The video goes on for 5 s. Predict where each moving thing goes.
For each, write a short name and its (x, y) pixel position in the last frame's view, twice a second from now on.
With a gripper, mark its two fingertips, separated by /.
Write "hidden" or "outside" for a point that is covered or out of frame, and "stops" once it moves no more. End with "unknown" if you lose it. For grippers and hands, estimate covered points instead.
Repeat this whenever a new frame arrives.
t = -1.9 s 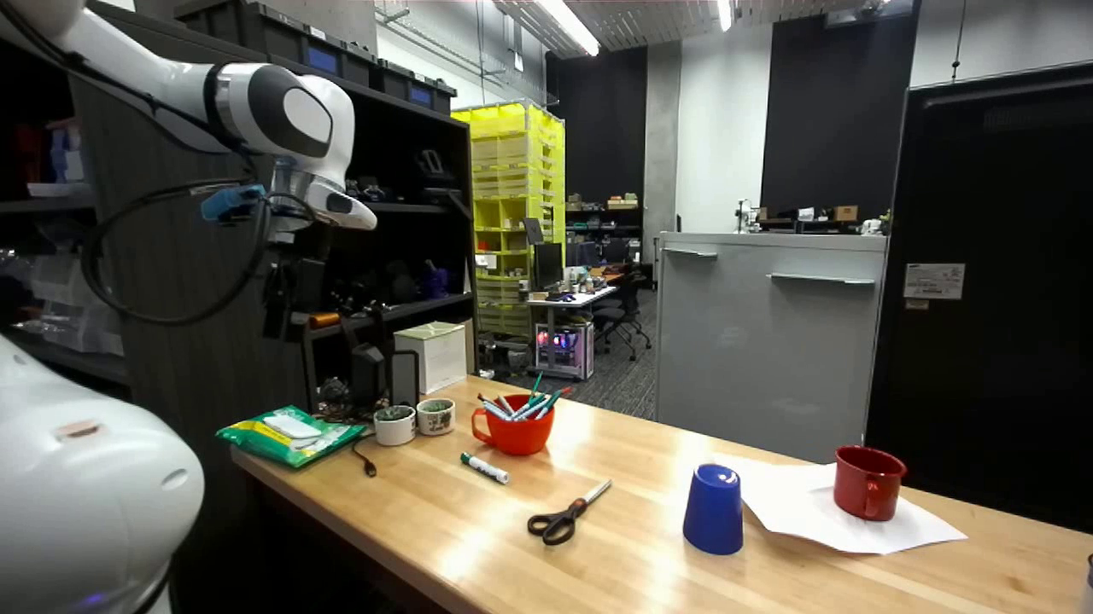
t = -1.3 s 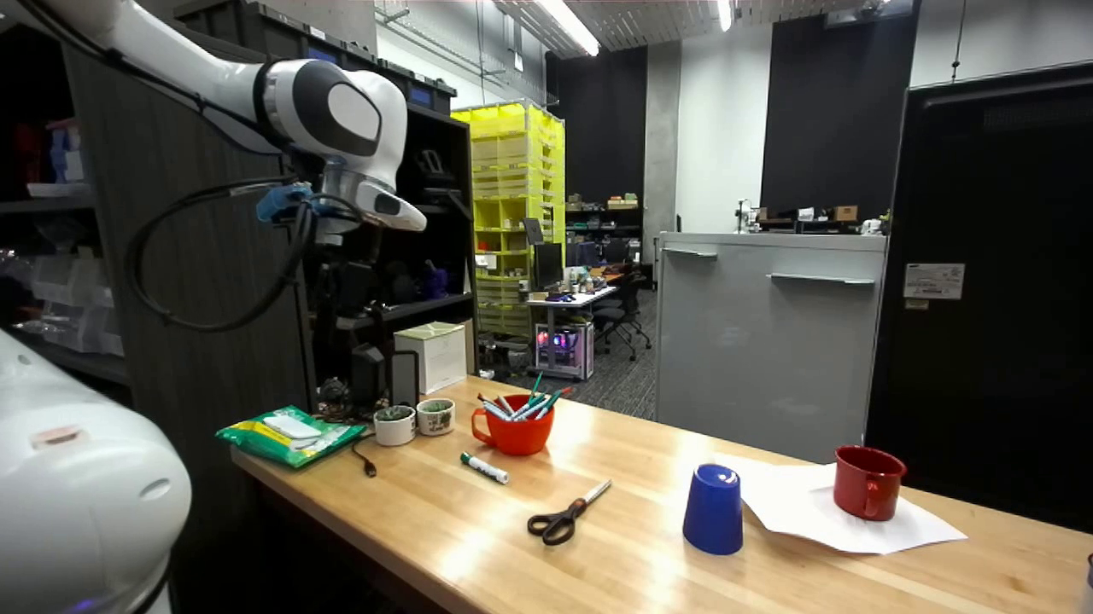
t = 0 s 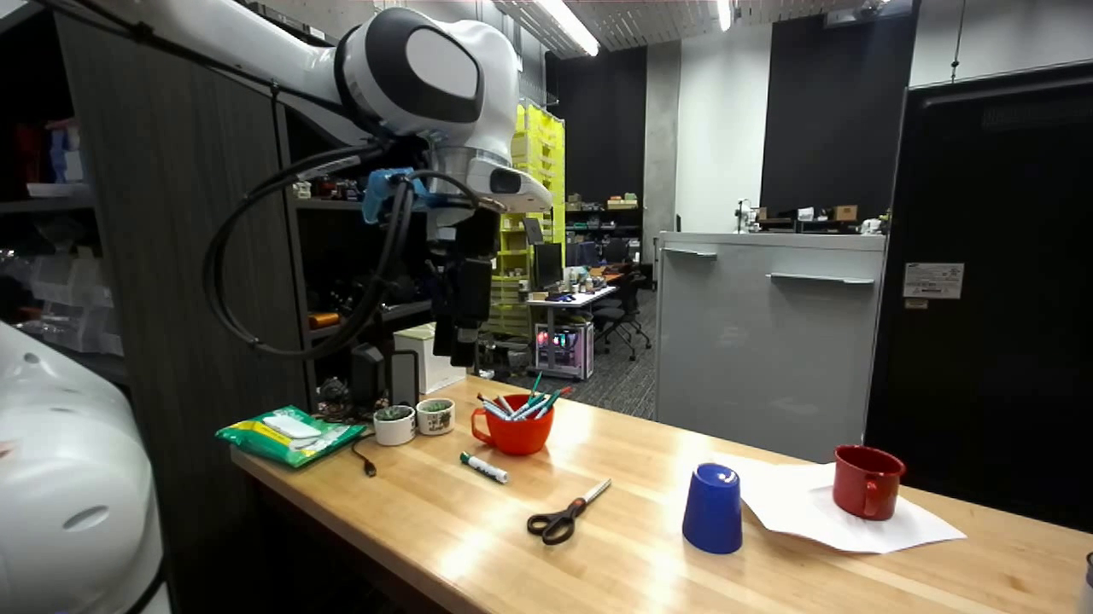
gripper: (463, 370)/(445, 360) (505, 389)/(475, 382) (607, 420)/(558, 411) (700, 433)/(641, 423) (698, 431)/(639, 421) (716, 428)/(656, 418) (753, 423)/(685, 411) (772, 421)/(701, 409) (768, 427)/(702, 414) (745, 459)/(684, 442) (745, 477)/(684, 457)

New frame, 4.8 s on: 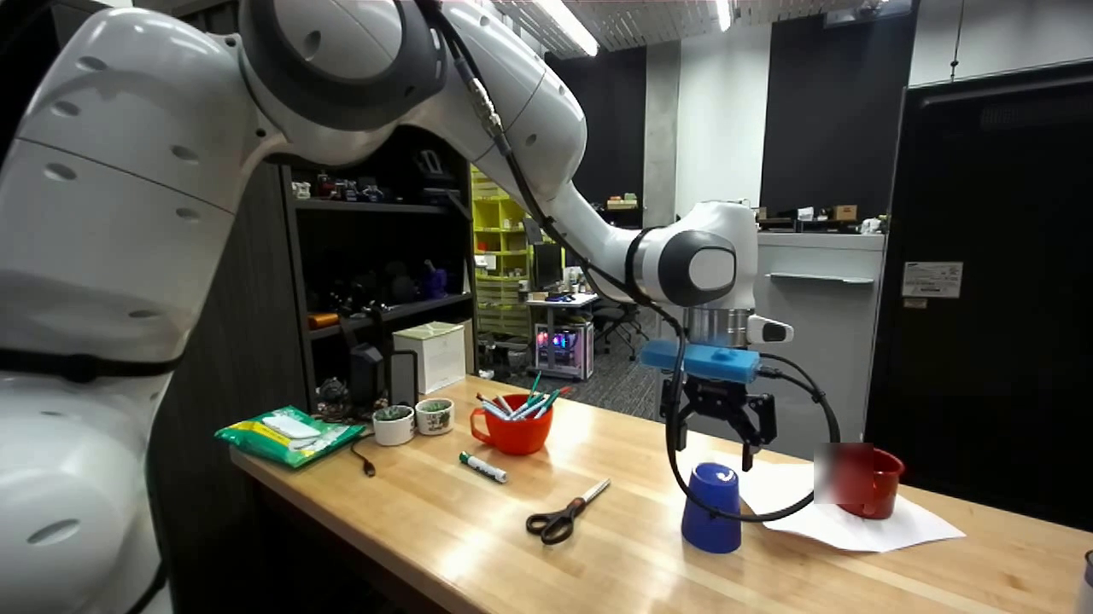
blue plastic cup: (712, 508) (712, 508) (712, 508) (710, 505) (709, 500) (709, 500) (709, 500) (711, 500) (714, 497) (711, 490) (697, 476)
gripper: (745, 471)/(683, 452) (743, 489)/(682, 468) (739, 508)/(678, 485) (721, 516)/(682, 501) (705, 519)/(688, 513) (720, 521)/(674, 505) (732, 514)/(671, 495) (739, 513)/(679, 495) (736, 509)/(686, 495) (732, 499)/(684, 488) (716, 485)/(672, 478)

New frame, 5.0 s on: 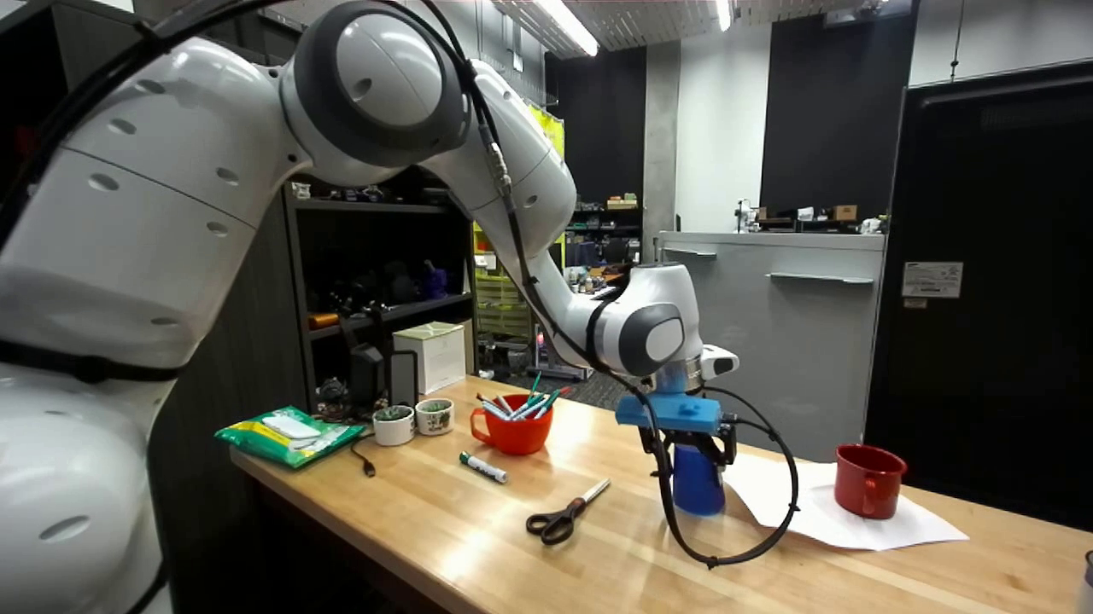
blue plastic cup: (697, 476) (676, 473) (671, 473) (669, 471) (669, 471) (669, 471) (676, 472) (682, 472) stops
gripper: (716, 485)/(672, 478) (693, 484)/(651, 479) (677, 497)/(638, 490) (672, 498)/(624, 488) (683, 466)/(634, 455) (687, 448)/(639, 433) (705, 472)/(656, 454) (705, 489)/(657, 469) (705, 486)/(658, 467) (710, 476)/(662, 459) (712, 480)/(663, 463)

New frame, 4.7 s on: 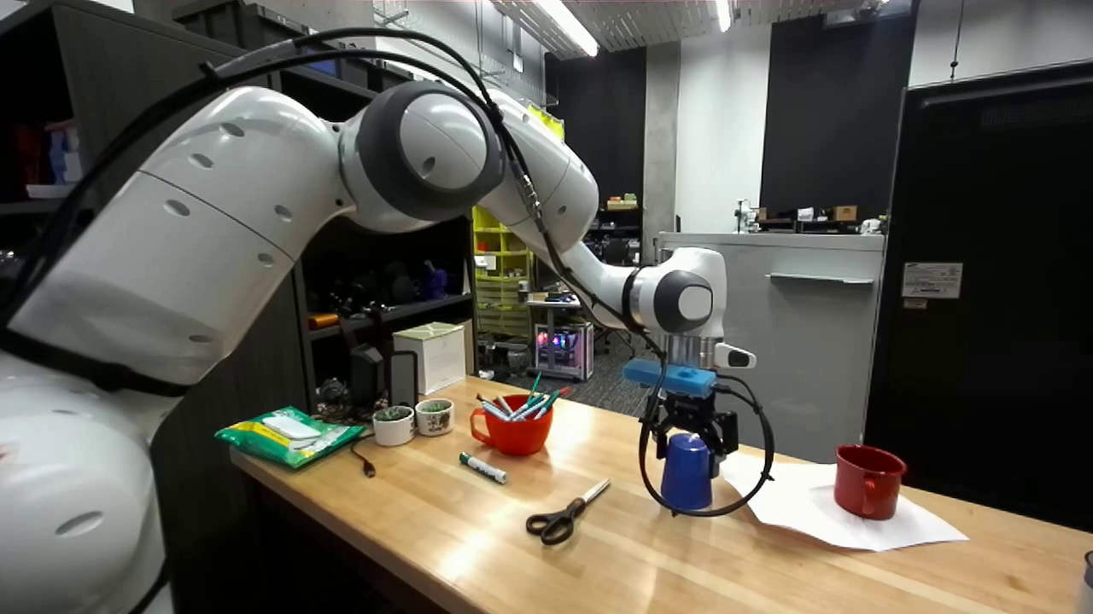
blue plastic cup: (687, 472) (688, 471) (688, 470) (688, 459) (688, 439) (689, 435) (685, 448) (659, 460) (647, 468) (639, 466) (650, 466)
gripper: (711, 477)/(663, 459) (711, 480)/(664, 464) (708, 476)/(667, 463) (712, 465)/(670, 455) (708, 440)/(666, 437) (711, 422)/(670, 424) (701, 455)/(662, 454) (678, 461)/(636, 457) (666, 484)/(623, 476) (657, 488)/(612, 478) (680, 477)/(628, 468)

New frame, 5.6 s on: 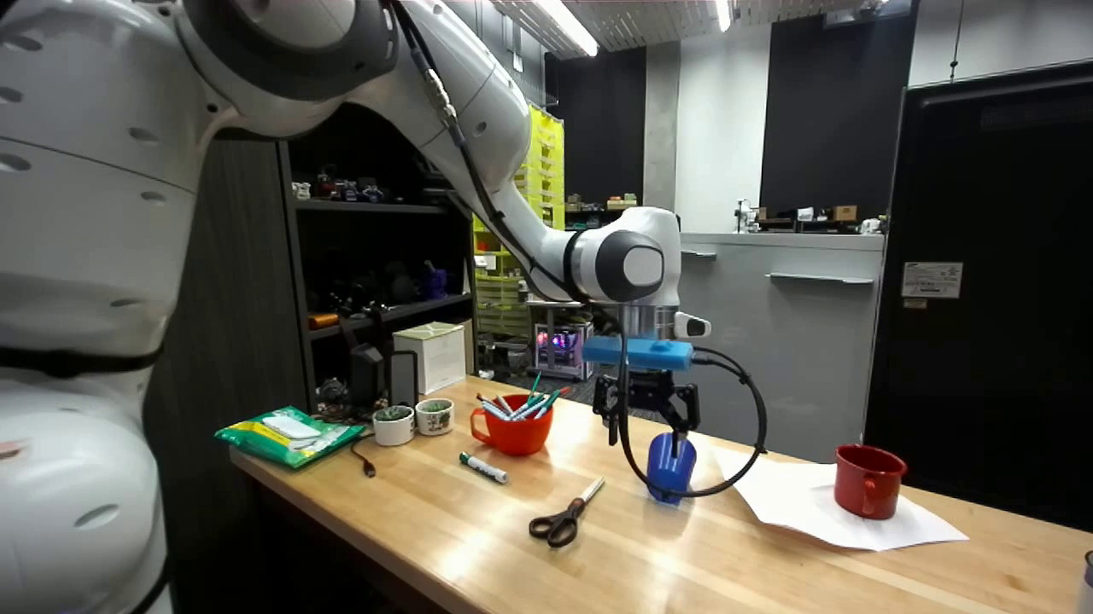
blue plastic cup: (669, 467) (678, 470) (687, 464) (692, 462) (692, 463) (694, 464) (695, 466) (697, 460) (698, 452) stops
gripper: (674, 458)/(617, 447) (665, 450)/(613, 440) (685, 450)/(637, 439) (699, 446)/(653, 435) (709, 440)/(663, 430) (717, 456)/(670, 444) (718, 477)/(675, 464) (717, 473)/(678, 462) (721, 463)/(681, 453) stops

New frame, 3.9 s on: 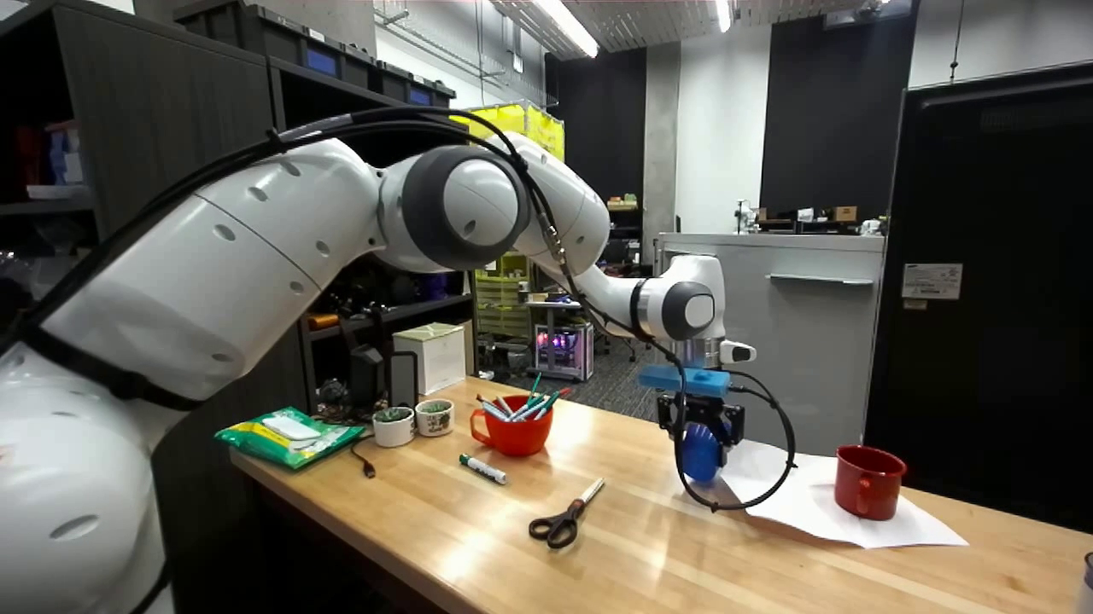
blue plastic cup: (699, 452) (695, 452) (691, 452) (692, 457) (694, 465) (690, 466) (683, 464) (675, 461) (673, 459) stops
dark red mug: (869, 481) (860, 480) (851, 480) stops
gripper: (720, 464)/(681, 454) (721, 461)/(680, 451) (716, 462)/(675, 454) (710, 470)/(666, 460) (692, 469)/(677, 466) (696, 475)/(666, 468) (700, 470)/(648, 459) (699, 463)/(648, 454) stops

